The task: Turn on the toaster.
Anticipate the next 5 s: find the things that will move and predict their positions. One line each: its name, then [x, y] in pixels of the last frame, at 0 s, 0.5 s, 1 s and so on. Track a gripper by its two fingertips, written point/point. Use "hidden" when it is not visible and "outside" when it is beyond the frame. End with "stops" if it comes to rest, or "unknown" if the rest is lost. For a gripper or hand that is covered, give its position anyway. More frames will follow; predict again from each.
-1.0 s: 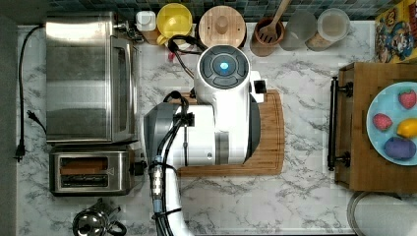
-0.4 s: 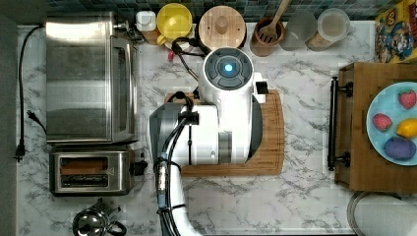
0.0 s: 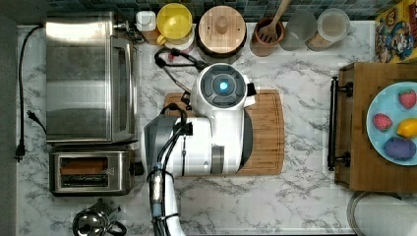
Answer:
gripper: [207, 114]/[201, 111] [177, 131]/[171, 130] [139, 150]/[132, 150] [133, 162]/[127, 162] [146, 166]/[140, 167] [143, 175]/[138, 175] [145, 174]/[140, 174] [146, 169]/[140, 169] [149, 165]/[144, 165] stops

